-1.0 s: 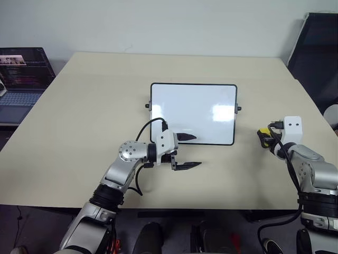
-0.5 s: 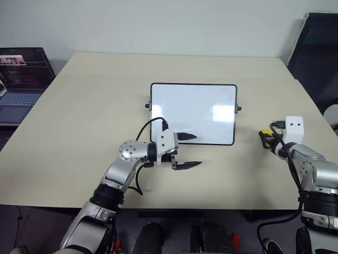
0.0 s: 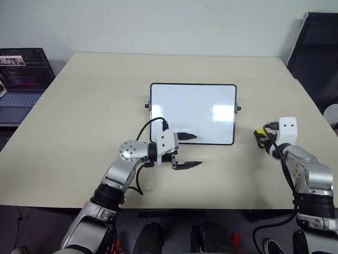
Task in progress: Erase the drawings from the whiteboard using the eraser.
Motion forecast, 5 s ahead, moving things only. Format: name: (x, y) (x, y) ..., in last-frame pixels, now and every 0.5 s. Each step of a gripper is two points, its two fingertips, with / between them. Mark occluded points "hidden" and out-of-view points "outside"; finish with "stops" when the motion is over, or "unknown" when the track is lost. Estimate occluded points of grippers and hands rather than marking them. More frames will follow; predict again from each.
yellow and black eraser: (261, 138) (278, 107) (276, 117) (272, 128) (269, 137) (268, 139) (270, 138) (273, 133) (276, 130) (276, 132) (268, 131)
right gripper: (256, 134)/(265, 132) (271, 102)/(283, 102) (270, 111)/(281, 111) (266, 123)/(276, 122) (263, 133)/(273, 132) (262, 136)/(271, 134) (263, 134)/(272, 132) (265, 130)/(274, 128) (268, 127)/(277, 125) (270, 128)/(280, 127) (262, 126)/(273, 126)

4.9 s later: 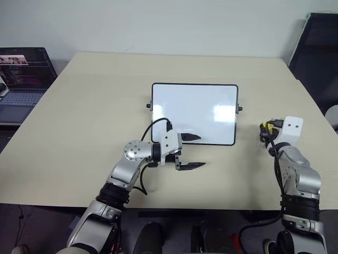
yellow and black eraser: (268, 132) (269, 130) (267, 132) (271, 128) (271, 124) (271, 125) (271, 126) (270, 128) (265, 128) stops
left gripper: (202, 138)/(206, 164) (201, 139)/(206, 164) (201, 139)/(206, 164) (202, 138)/(207, 163) (202, 138)/(207, 163) (202, 138)/(206, 163) (201, 138)/(206, 163) (201, 138)/(206, 162) (201, 138)/(206, 162) (201, 137)/(206, 162) (194, 134)/(199, 159)
right gripper: (261, 126)/(273, 126) (262, 124)/(275, 125) (261, 125)/(273, 126) (264, 121)/(277, 122) (265, 116)/(278, 118) (265, 118)/(277, 119) (264, 119)/(277, 120) (264, 120)/(277, 120) (263, 117)/(281, 117) (258, 115)/(281, 113) (261, 113)/(285, 111)

